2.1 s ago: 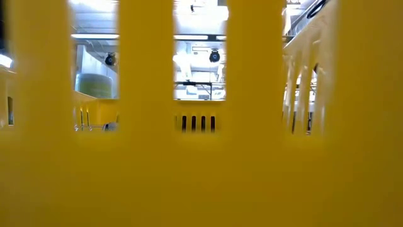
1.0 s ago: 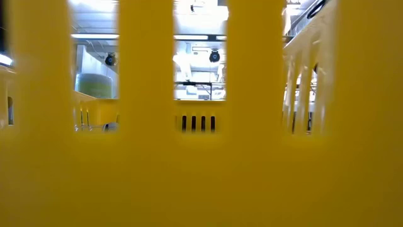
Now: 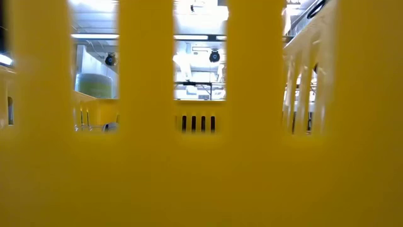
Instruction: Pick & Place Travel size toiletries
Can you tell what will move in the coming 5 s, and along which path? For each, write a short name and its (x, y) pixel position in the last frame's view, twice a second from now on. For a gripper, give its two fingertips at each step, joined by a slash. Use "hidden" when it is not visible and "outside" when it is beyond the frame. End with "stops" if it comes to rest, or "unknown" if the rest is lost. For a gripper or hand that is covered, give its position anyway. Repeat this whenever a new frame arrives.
green toiletry bottle: hidden hidden (49, 48) (143, 47) (175, 70) (183, 87) (184, 102) (184, 108) stops
black robot gripper: outside outside (55, 45)/(43, 52) (147, 44)/(133, 51) (189, 69)/(174, 73) (200, 89)/(184, 90) (194, 98)/(167, 96) (195, 86)/(156, 86) (196, 78)/(156, 79) (191, 78)/(154, 77) (202, 69)/(164, 67)

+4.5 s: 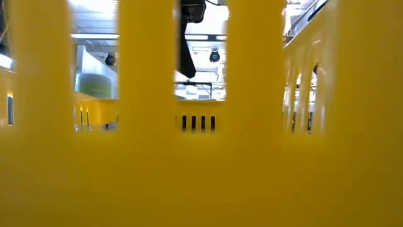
black robot gripper: (191, 78)/(154, 77) (202, 69)/(164, 67) (212, 61)/(175, 58) (218, 55)/(181, 52) (211, 61)/(171, 57) (189, 60)/(157, 58) (163, 58)/(141, 57) (129, 57)/(116, 58) (63, 66)/(50, 66) (51, 74)/(39, 74) (48, 78)/(35, 78)

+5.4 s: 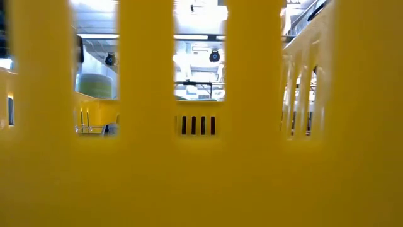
black robot gripper: (50, 85)/(38, 85) (54, 91)/(41, 91) (53, 92)/(40, 92) (52, 93)/(39, 93) (52, 94)/(39, 94) (52, 94)/(39, 94) (53, 97)/(39, 97) (55, 105)/(40, 103) (57, 110)/(41, 108) (64, 91)/(51, 99) (77, 54)/(70, 81)

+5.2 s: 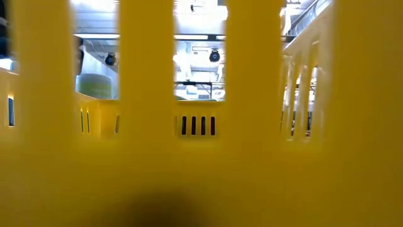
black robot gripper: (82, 40)/(78, 74) (92, 44)/(80, 76) (101, 52)/(81, 78) stops

